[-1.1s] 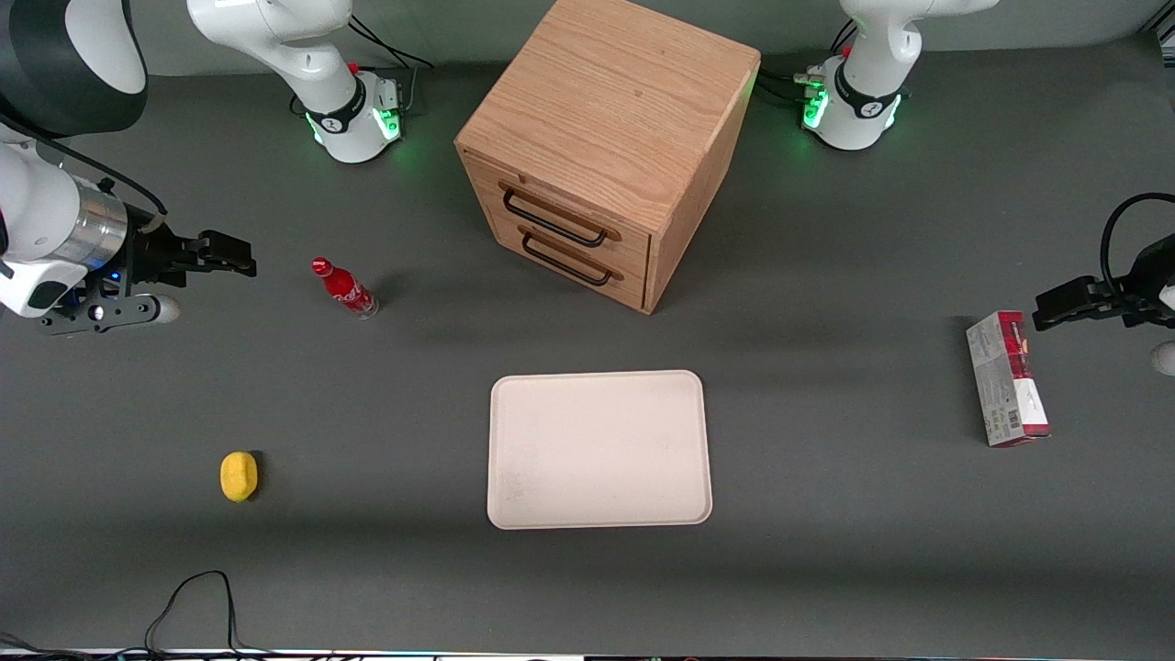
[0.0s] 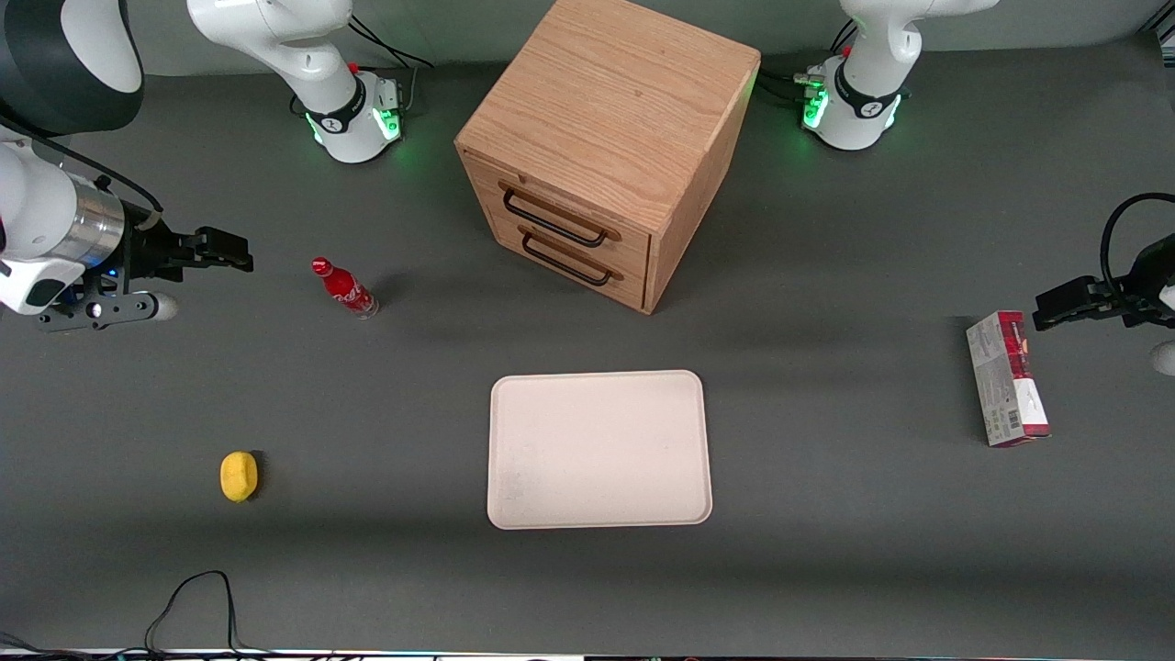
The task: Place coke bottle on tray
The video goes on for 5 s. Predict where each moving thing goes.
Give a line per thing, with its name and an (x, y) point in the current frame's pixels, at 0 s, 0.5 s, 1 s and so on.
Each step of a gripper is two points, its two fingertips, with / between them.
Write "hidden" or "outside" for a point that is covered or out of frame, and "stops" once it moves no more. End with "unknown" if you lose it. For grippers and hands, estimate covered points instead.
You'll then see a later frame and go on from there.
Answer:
red coke bottle: (345, 288) (345, 288) (345, 288) (345, 288) (345, 288) (345, 288) (345, 288) (345, 288) (345, 288) (336, 292) (295, 290)
gripper: (185, 274)/(249, 265) (187, 197)/(250, 187) (201, 155)/(261, 145) (235, 194)/(290, 185) (272, 231)/(322, 223) (288, 258)/(337, 251) (293, 266)/(342, 259) (308, 267)/(343, 262) (319, 267)/(334, 265) (314, 269)/(329, 267) (263, 266)/(282, 264)

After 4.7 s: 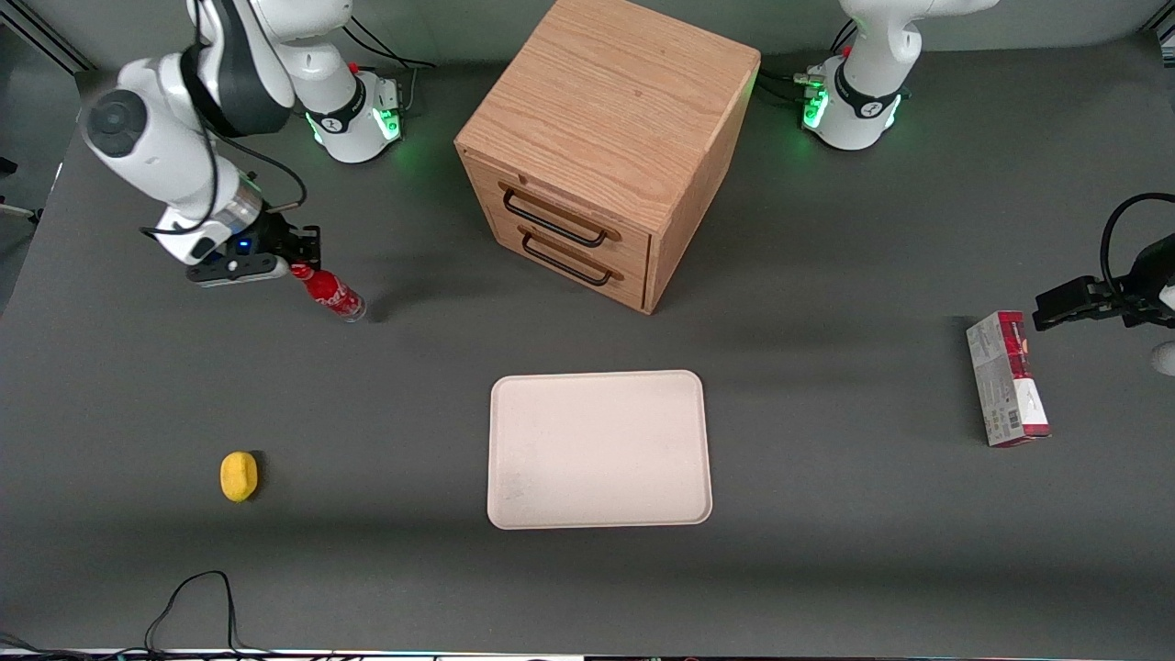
red coke bottle: (330, 294) (282, 293) (352, 352) (421, 412) (473, 455) (496, 474) (501, 479) stops
gripper: (300, 268)/(316, 266) (234, 266)/(254, 264) (237, 300)/(259, 299) (377, 392)/(396, 397) (468, 438)/(485, 444) (476, 453)/(493, 459) (481, 456)/(500, 462) (465, 453)/(510, 467) (460, 451)/(513, 469) (422, 418)/(479, 434) (261, 350)/(326, 349)

